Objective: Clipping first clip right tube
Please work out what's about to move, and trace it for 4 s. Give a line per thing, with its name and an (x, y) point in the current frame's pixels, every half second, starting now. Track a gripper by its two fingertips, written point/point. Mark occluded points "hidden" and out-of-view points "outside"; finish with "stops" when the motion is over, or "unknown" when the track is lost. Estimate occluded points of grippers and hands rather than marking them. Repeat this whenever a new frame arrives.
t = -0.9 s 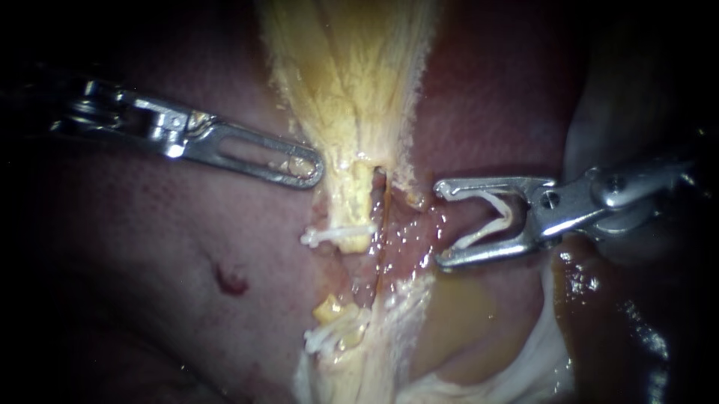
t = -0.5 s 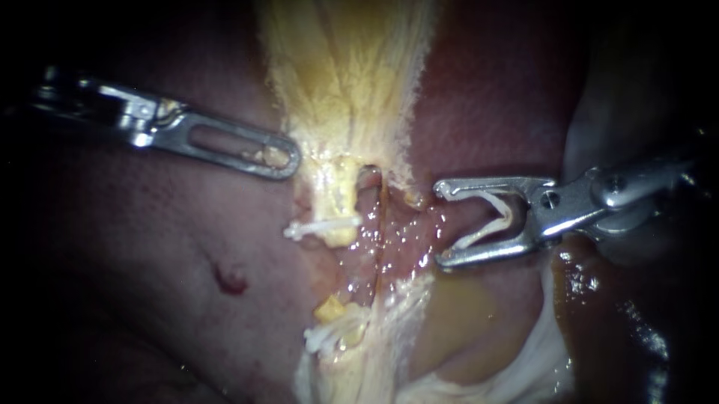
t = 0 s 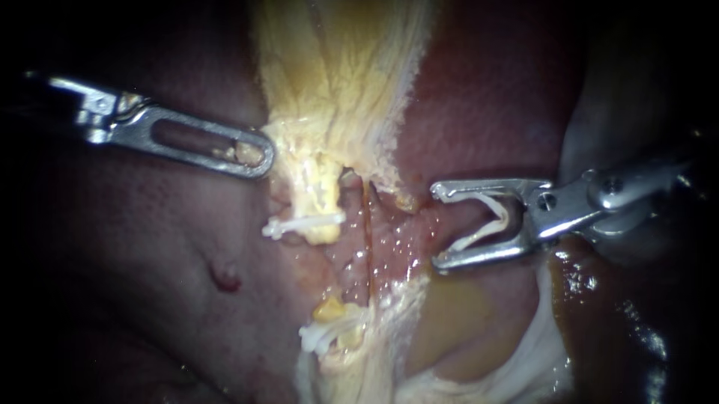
white polymer clip: (476, 223) (438, 247) (410, 265) (389, 279) (381, 289) (382, 298) (382, 306) (380, 307) (377, 295)
right gripper: (433, 190)/(434, 265) (398, 218)/(397, 285) (371, 239)/(371, 302) (348, 256)/(352, 318) (338, 270)/(345, 330) (336, 283)/(346, 340) (334, 296)/(346, 349) (335, 309)/(336, 324) (331, 297)/(335, 310)

